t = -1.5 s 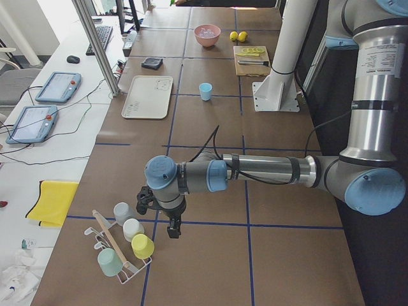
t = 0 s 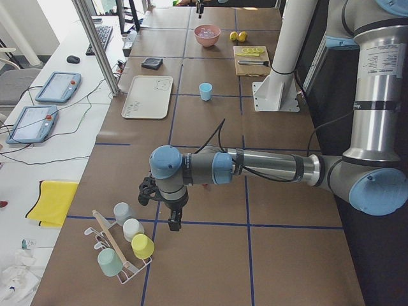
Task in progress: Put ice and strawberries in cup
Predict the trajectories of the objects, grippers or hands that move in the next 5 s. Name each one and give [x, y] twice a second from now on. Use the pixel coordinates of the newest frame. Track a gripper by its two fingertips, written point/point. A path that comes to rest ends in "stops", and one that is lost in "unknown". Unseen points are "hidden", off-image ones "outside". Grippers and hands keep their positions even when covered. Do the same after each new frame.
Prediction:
clear ice cube: [205, 31] [205, 31] [205, 31] [205, 31] [205, 31] [205, 31] [205, 31] [204, 29] [203, 25] [202, 21] [200, 22]
robot's right gripper: [201, 21]/[198, 16] [204, 27]/[201, 22] [205, 30]/[203, 27] [205, 32]/[203, 28] [205, 32]/[204, 29] [205, 32]/[204, 28] [205, 32]/[203, 29] [205, 31]/[204, 29] [205, 30]/[204, 29] [203, 23]/[203, 22] [198, 15]/[197, 14]

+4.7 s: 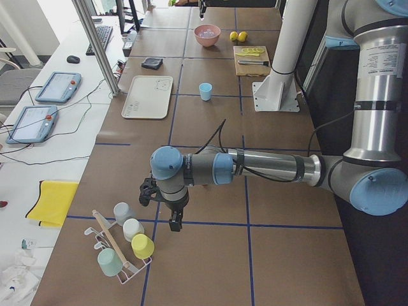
clear ice cube: [202, 19] [199, 24] [197, 30] [199, 48] [202, 65] [204, 82] [204, 83] [204, 84] hidden hidden hidden
robot's right gripper: [202, 19]/[201, 18] [196, 16]/[195, 15] [198, 35]/[197, 33] [203, 58]/[203, 56] [204, 76]/[204, 74] [204, 82]/[204, 80] [204, 84]/[204, 81] [204, 84]/[204, 81] [204, 85]/[204, 79] [202, 79]/[202, 70] [203, 52]/[201, 45]

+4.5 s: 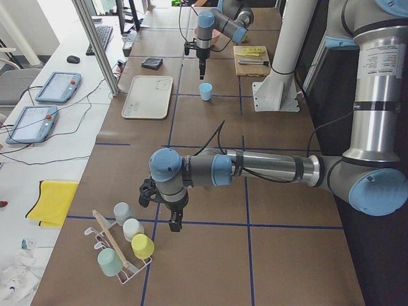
robot's right gripper: [202, 77]/[202, 69] [203, 49]/[201, 42] [202, 34]/[198, 27] [208, 27]/[203, 21] [211, 24]/[205, 17] [209, 28]/[204, 22] [209, 30]/[205, 24] [212, 32]/[207, 26] [213, 34]/[208, 28] [212, 34]/[209, 29] [211, 34]/[210, 31]

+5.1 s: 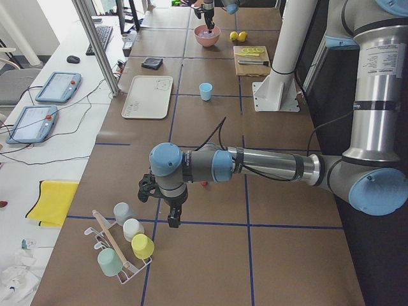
clear ice cube: [210, 32] [210, 32] [212, 24] [208, 24] [203, 26] [202, 43] [201, 63] [202, 75] [205, 82] [206, 85] [206, 86]
robot's right gripper: [211, 33]/[210, 32] [212, 32]/[211, 30] [213, 25]/[212, 23] [211, 19]/[210, 18] [203, 24]/[202, 22] [204, 45]/[203, 43] [202, 63]/[201, 62] [203, 77]/[202, 75] [205, 83]/[205, 80] [206, 85]/[206, 83] [206, 86]/[206, 82]

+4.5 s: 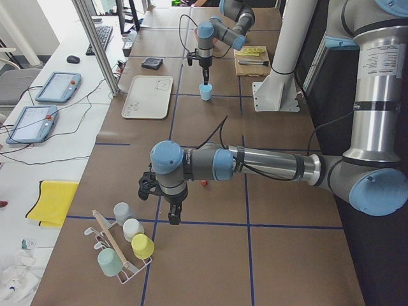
robot's right gripper: [206, 85]/[206, 83] [206, 86]/[206, 82] [206, 86]/[206, 81] [206, 86]/[206, 81] [206, 86]/[206, 79] [204, 80]/[203, 71] [201, 56]/[199, 48] [198, 34]/[194, 27] [200, 26]/[196, 19] [204, 25]/[201, 19] [204, 30]/[201, 24]

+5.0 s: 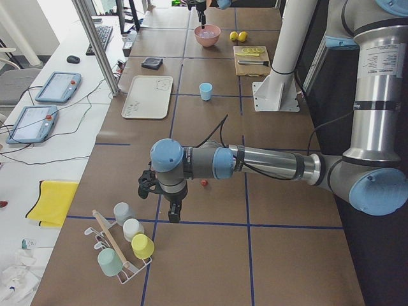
clear ice cube: [208, 36] [208, 36] [208, 36] [208, 36] [208, 36] [208, 35] [208, 35] [206, 34] [203, 34] [203, 42] [204, 60]
robot's right gripper: [204, 30]/[201, 24] [206, 34]/[203, 28] [209, 36]/[205, 30] [209, 36]/[206, 31] [209, 36]/[207, 32] [210, 36]/[207, 32] [209, 36]/[208, 34] [210, 32]/[209, 31] [207, 27]/[206, 26] [202, 42]/[201, 41] [204, 65]/[203, 63]

